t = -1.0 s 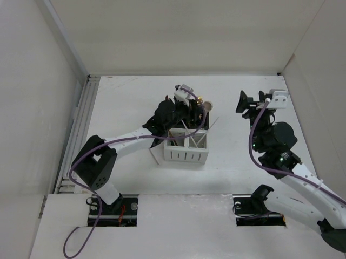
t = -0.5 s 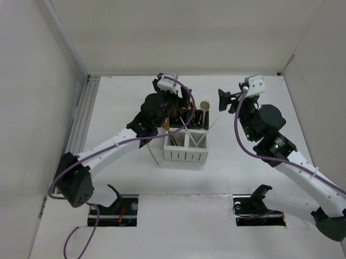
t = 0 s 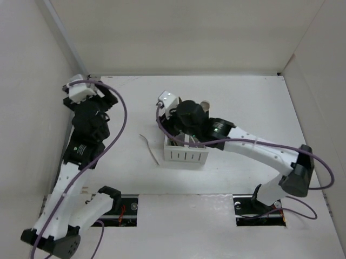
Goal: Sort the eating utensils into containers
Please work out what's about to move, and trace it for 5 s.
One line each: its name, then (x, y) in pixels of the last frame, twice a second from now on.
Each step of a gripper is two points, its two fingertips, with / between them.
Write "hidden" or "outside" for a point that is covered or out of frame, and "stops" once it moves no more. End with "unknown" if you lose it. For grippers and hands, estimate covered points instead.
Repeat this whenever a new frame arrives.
silver fork: (150, 149) (150, 149) (150, 149) (150, 149) (150, 149) (150, 149) (150, 149) (148, 148) (139, 153) (139, 153) (138, 139)
robot's left gripper: (86, 95)/(104, 86) (61, 119)/(76, 105) (65, 122)/(84, 105) (67, 121)/(86, 105) (67, 120)/(86, 104) (68, 120)/(88, 104) (71, 121)/(90, 105) stops
robot's right gripper: (159, 125)/(167, 117) (135, 139)/(139, 134) (147, 156)/(154, 148) (147, 151)/(151, 148) (147, 150)/(151, 147) (146, 149)/(149, 146) (151, 154)/(153, 152) (150, 151)/(150, 151) (147, 148)/(147, 148) (137, 153)/(141, 148) (137, 151)/(137, 151)

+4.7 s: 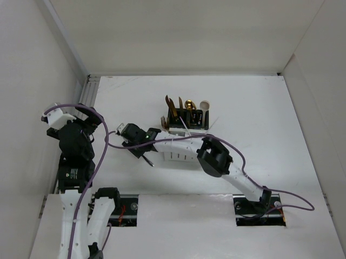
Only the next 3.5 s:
silver fork: (139, 153) (137, 128) (138, 106) (168, 115) (173, 125) (173, 133) stops
robot's left gripper: (73, 122)/(92, 107) (73, 122)/(92, 107) (70, 119)/(89, 104) (73, 119)/(92, 104) (74, 119)/(93, 105) (75, 119)/(94, 105) (77, 120)/(97, 106) (83, 125)/(102, 112)
robot's right gripper: (136, 154)/(139, 151) (138, 146)/(138, 146) (138, 103)/(138, 103) (164, 109)/(164, 109) (171, 120)/(172, 119) (167, 111)/(187, 104) (247, 96)/(266, 103) (259, 100)/(278, 109)

